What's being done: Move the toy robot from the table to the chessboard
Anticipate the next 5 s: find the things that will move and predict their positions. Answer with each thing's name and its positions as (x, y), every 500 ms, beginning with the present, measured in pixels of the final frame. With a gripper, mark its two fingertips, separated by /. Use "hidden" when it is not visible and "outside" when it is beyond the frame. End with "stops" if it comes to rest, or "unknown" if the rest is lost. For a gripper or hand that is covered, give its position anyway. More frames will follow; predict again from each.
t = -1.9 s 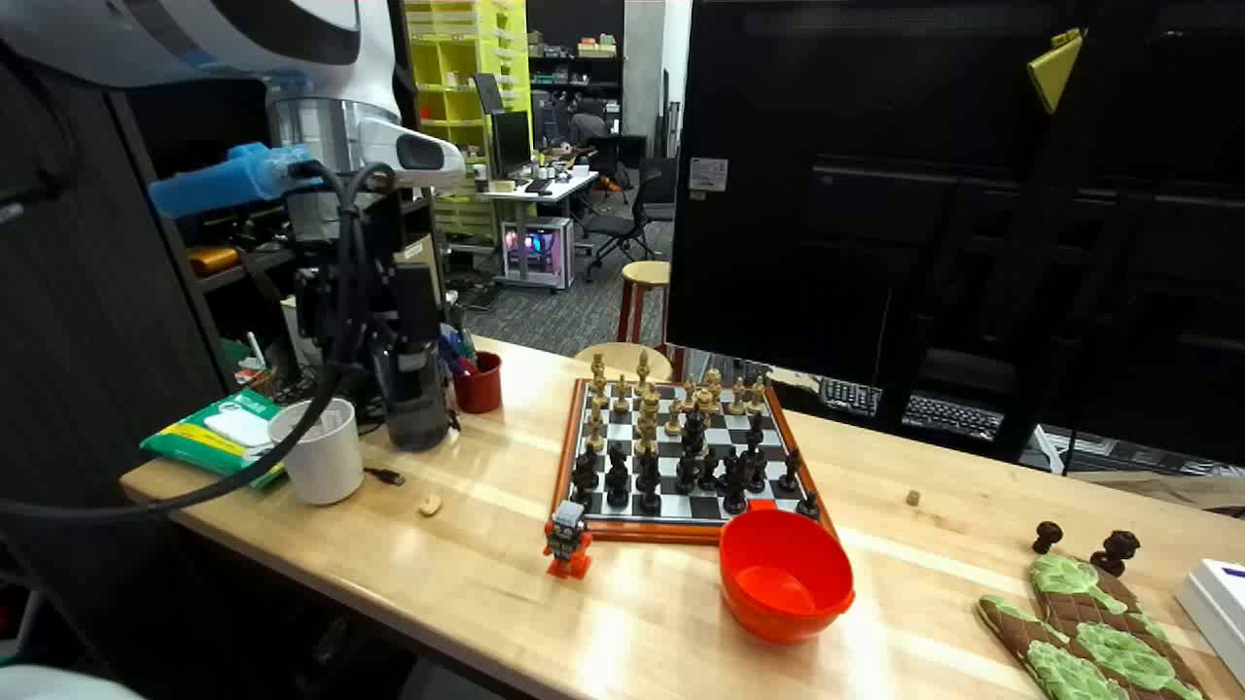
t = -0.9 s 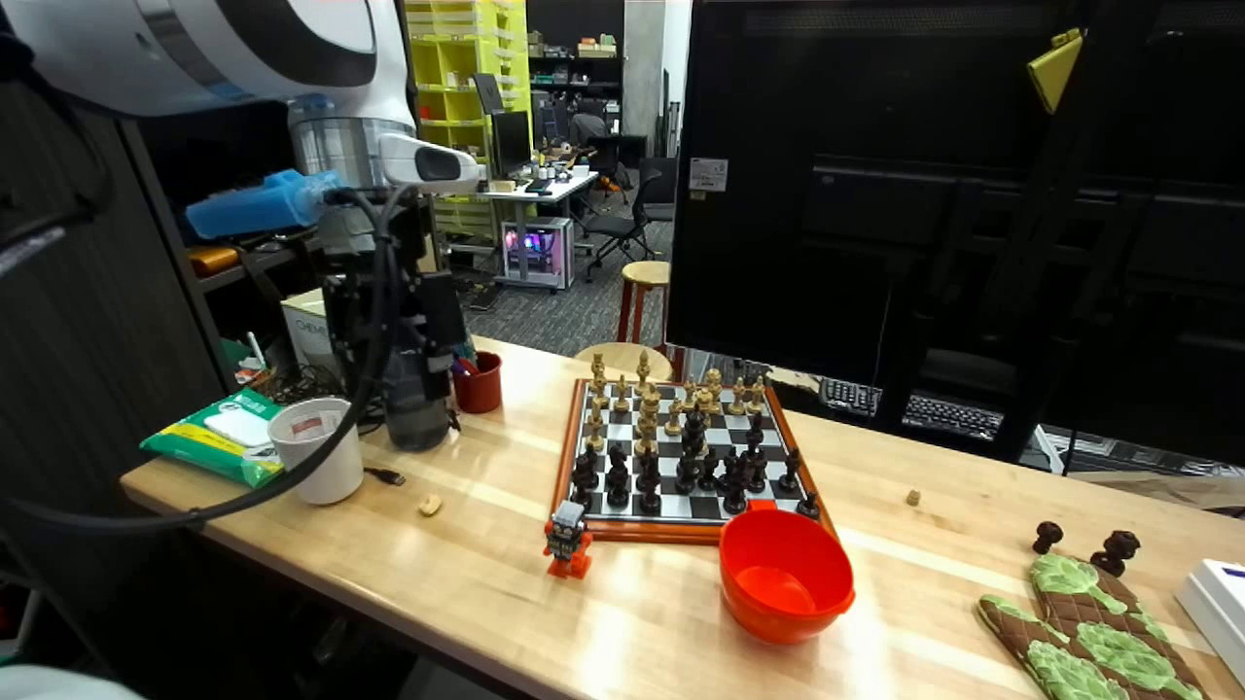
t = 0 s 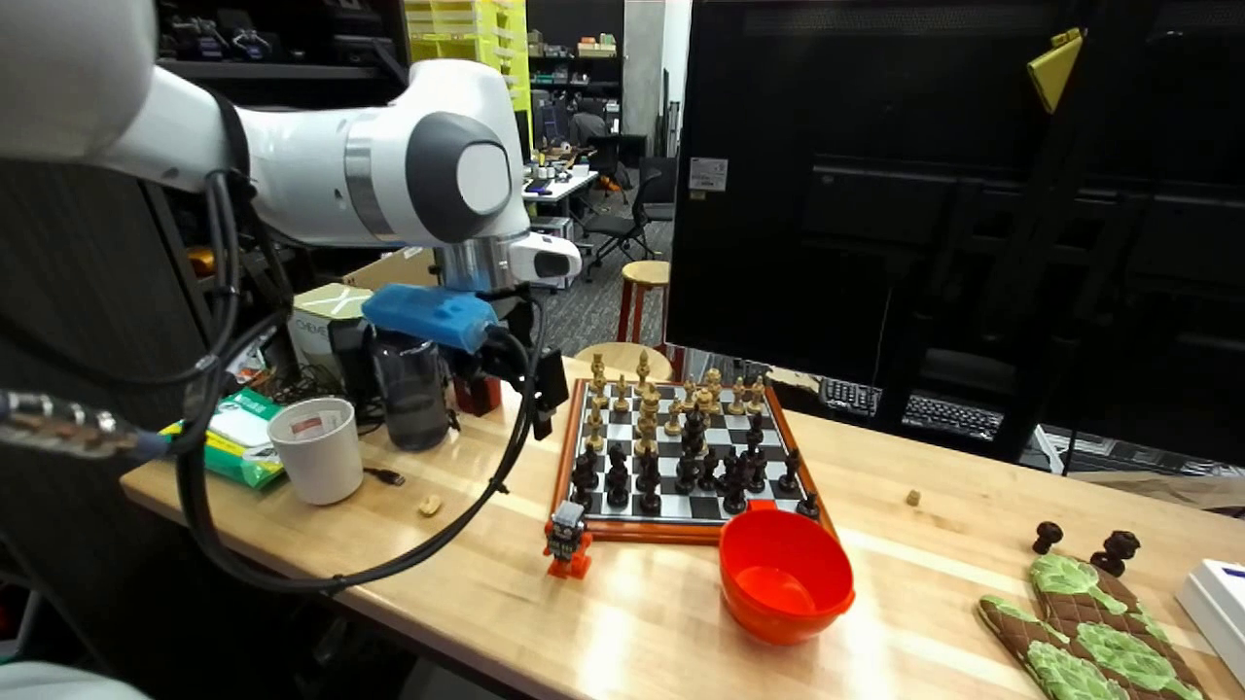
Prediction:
gripper: (541, 438)/(486, 416) (557, 469)/(492, 451) (567, 476)/(495, 469) (567, 475)/(495, 468) (599, 457)/(528, 454) (618, 490)/(547, 481) (610, 521)/(540, 504) (598, 544)/(529, 524) (586, 539)/(545, 528) (583, 534)/(552, 526) (588, 526)/(558, 518)

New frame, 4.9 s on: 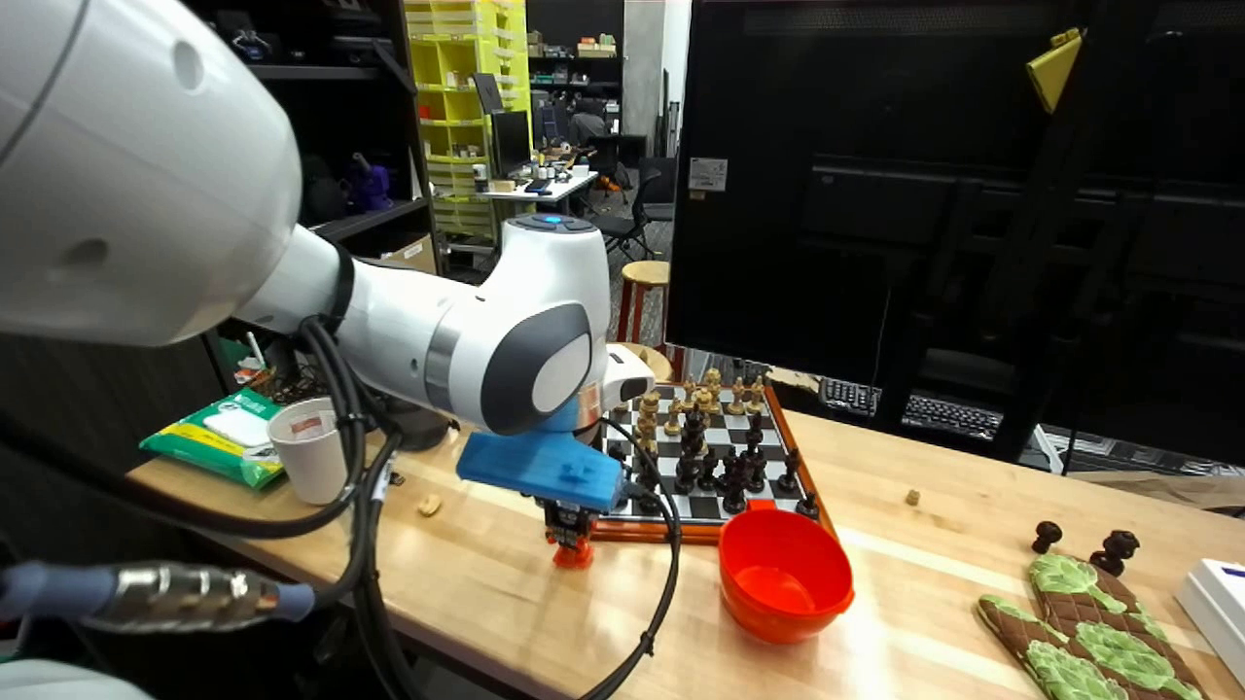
grey and orange toy robot: (570, 531) (613, 501) (656, 471) (692, 444) (696, 433) (697, 434) (698, 442) (698, 452) (699, 464) (703, 481) (706, 484)
gripper: (584, 530)/(554, 522) (624, 507)/(592, 498) (678, 471)/(645, 462) (710, 444)/(676, 440) (712, 432)/(679, 433) (717, 433)/(685, 435) (715, 440)/(684, 441) (713, 450)/(682, 451) (718, 462)/(687, 461) (723, 476)/(693, 475) (738, 472)/(693, 471)

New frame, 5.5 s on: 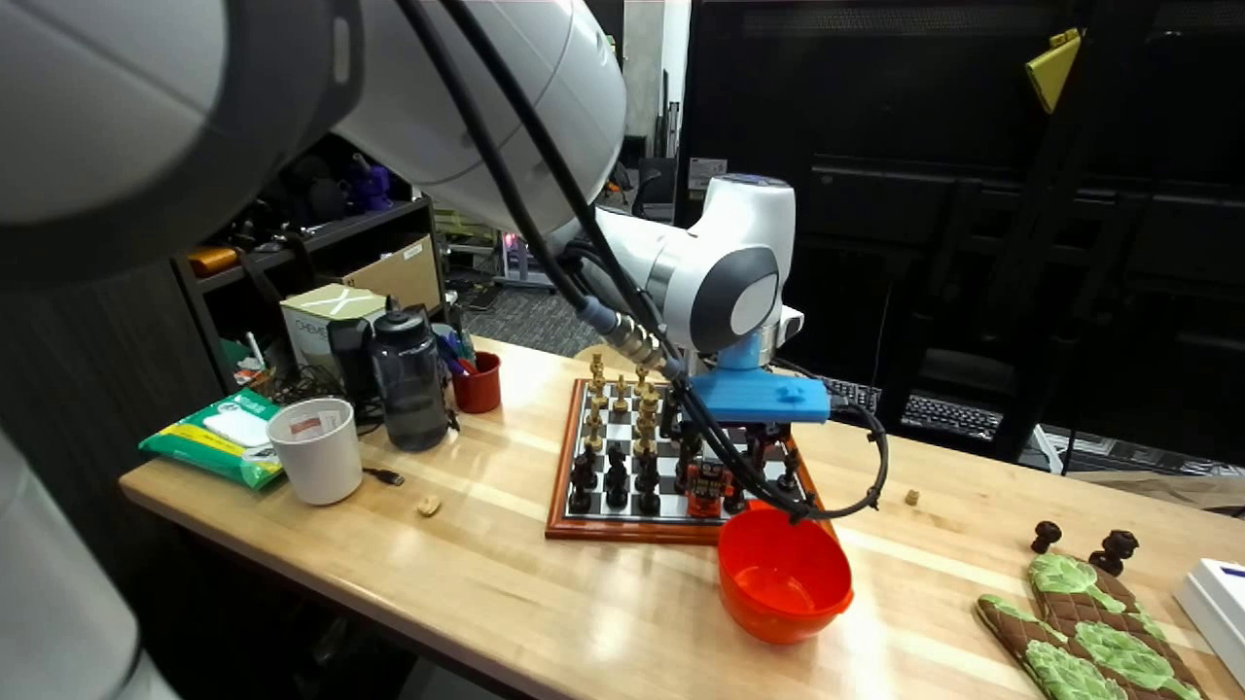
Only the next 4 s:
gripper: (754, 465)/(685, 462) (740, 458)/(669, 460) (690, 456)/(617, 465) (645, 464)/(569, 481) (628, 466)/(555, 491) (632, 435)/(562, 461) (628, 425)/(559, 451) stops

